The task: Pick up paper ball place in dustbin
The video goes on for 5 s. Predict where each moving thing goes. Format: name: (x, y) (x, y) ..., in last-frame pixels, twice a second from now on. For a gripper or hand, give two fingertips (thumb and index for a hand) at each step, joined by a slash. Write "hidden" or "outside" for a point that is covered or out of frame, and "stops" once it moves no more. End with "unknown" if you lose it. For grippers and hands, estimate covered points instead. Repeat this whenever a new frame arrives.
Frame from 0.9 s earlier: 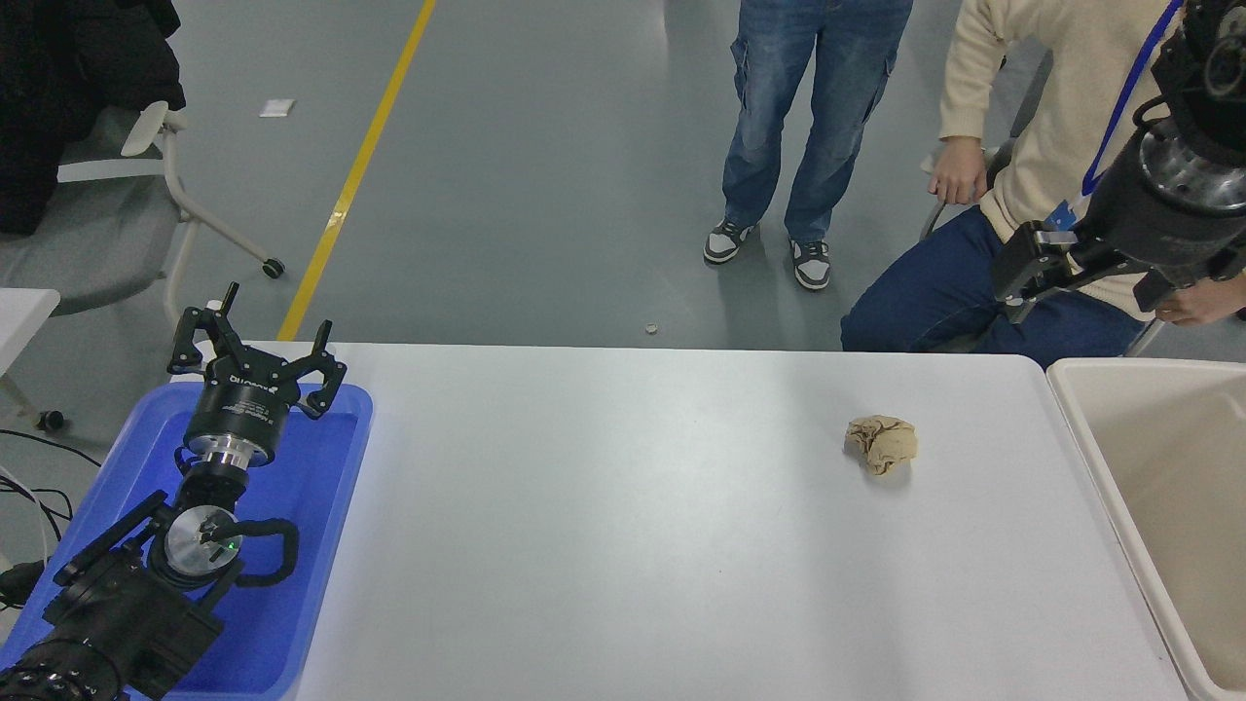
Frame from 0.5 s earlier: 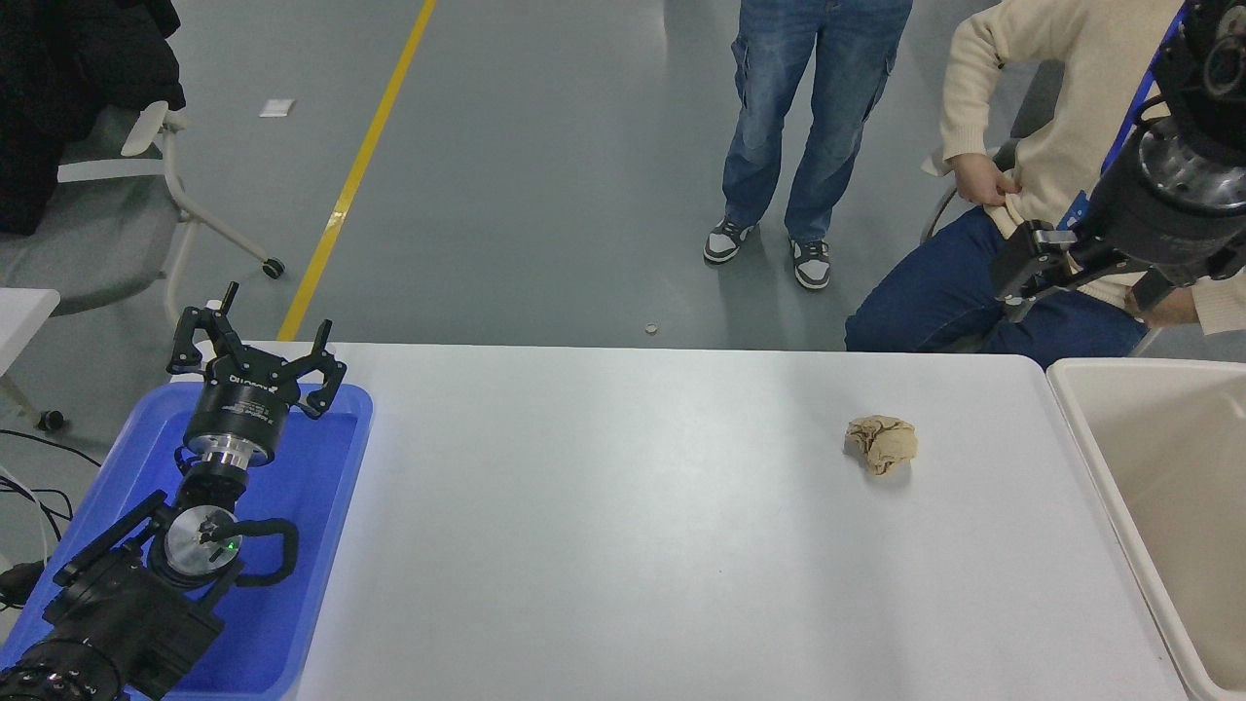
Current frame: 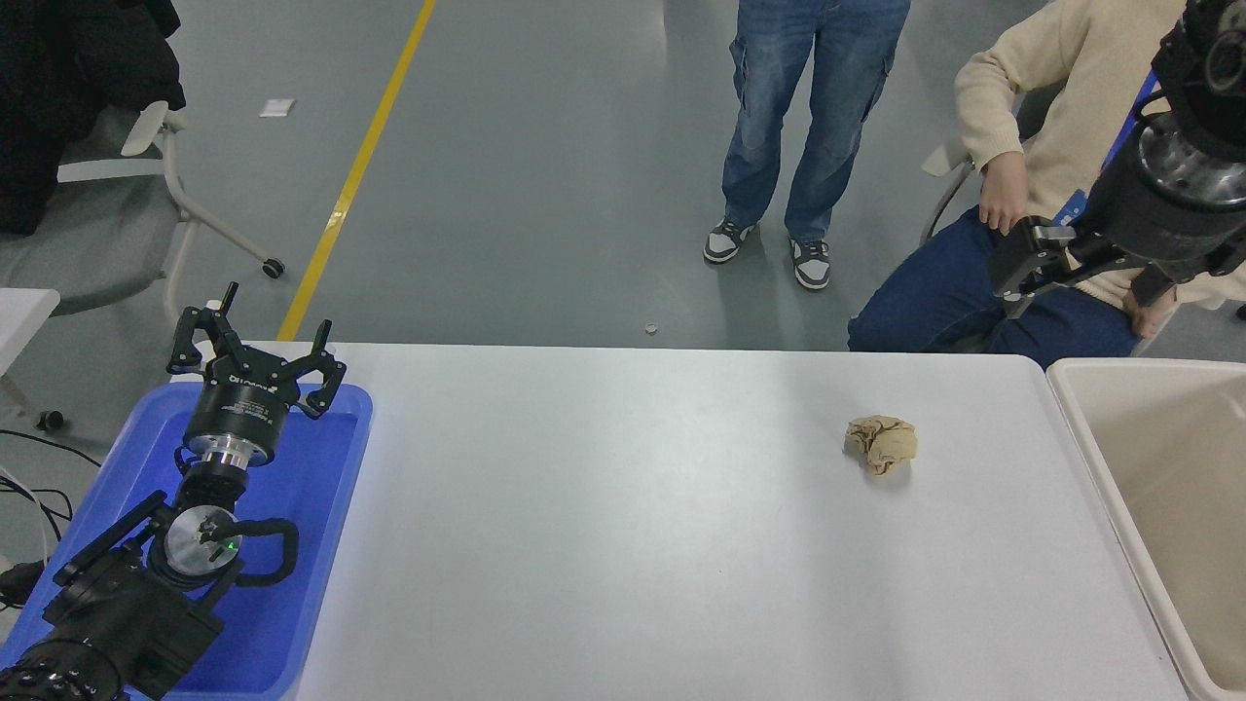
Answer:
crumpled brown paper ball: (882, 444) (882, 444) (882, 444) (882, 444) (882, 444) (882, 444) (882, 444) (882, 444) (880, 442) (867, 460) (928, 448)
yellow tennis ball: hidden hidden (722, 20) (722, 3) hidden hidden hidden (1047, 43) hidden hidden hidden
seated person's left hand (as seen): (1024, 214)/(1009, 234) (1001, 228)/(984, 249) (979, 260)/(931, 265) (976, 262)/(915, 268) (988, 234)/(966, 250) outside outside outside outside outside outside
seated person's right hand (as seen): (1129, 302)/(1135, 333) (1064, 313)/(1058, 345) (1061, 321)/(1044, 347) outside (1083, 271)/(1071, 284) outside outside outside outside outside outside
standing person's hand: outside (740, 21)/(720, 39) (721, 11)/(711, 42) (724, 5)/(711, 17) (857, 15)/(864, 22) (958, 27)/(969, 37) outside (1053, 39)/(1038, 60) outside outside outside
robot's right gripper: (1013, 299)/(1134, 289) (1019, 303)/(1140, 294) (1002, 362)/(1116, 358) (953, 425)/(1051, 422) (902, 439)/(986, 440) (864, 419)/(939, 431) (855, 412)/(926, 426) (858, 419)/(919, 430) (888, 432)/(888, 432) (866, 459)/(866, 459) (909, 459)/(909, 459)

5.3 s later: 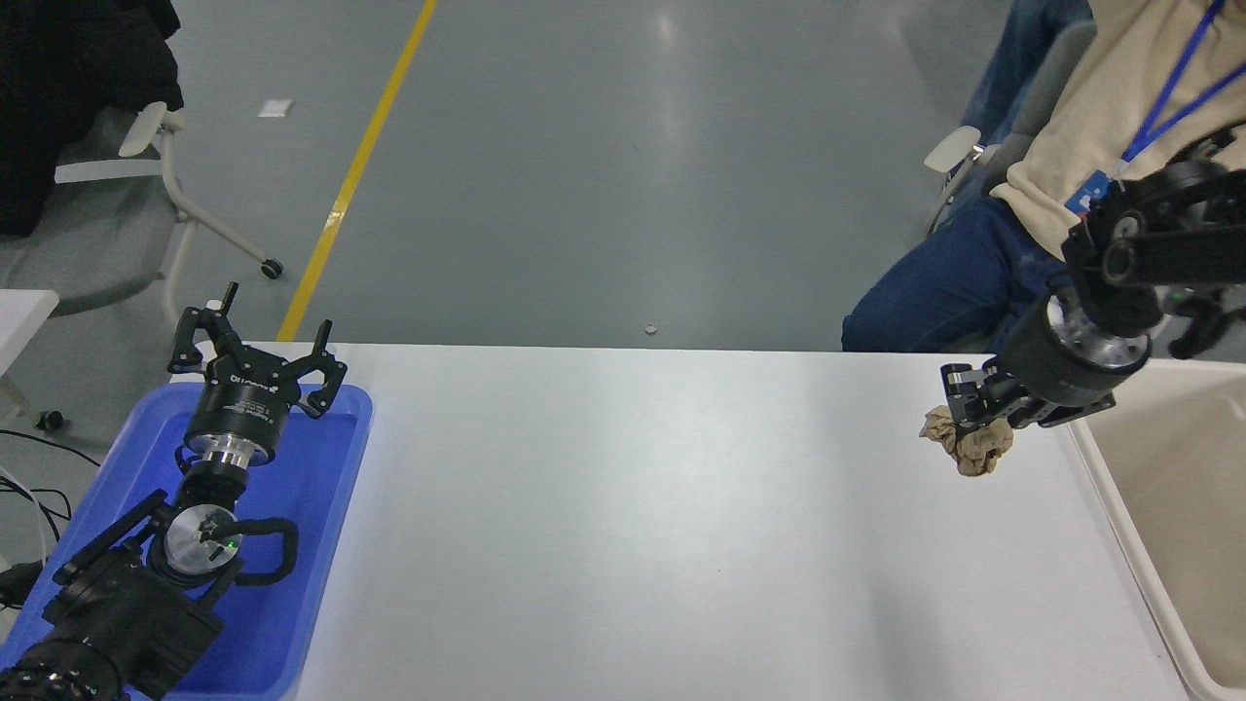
crumpled brown paper ball: (970, 438) (1025, 351) (1086, 302) (1185, 309) hidden hidden hidden hidden hidden hidden hidden
seated person's left hand (as seen): outside outside outside outside outside outside (1081, 43)/(1100, 58) (1029, 147)/(1030, 160) (966, 276)/(942, 286) (962, 276)/(909, 269) (960, 275)/(909, 269)
seated person's right hand (as seen): outside outside outside outside outside outside (1180, 113)/(1153, 136) (1114, 198)/(1090, 220) (1032, 304)/(1012, 325) stops
robot's right gripper: (969, 428)/(969, 428) (1037, 310)/(1037, 310) (1081, 288)/(1081, 288) (1206, 287)/(1206, 287) outside outside outside outside outside outside outside

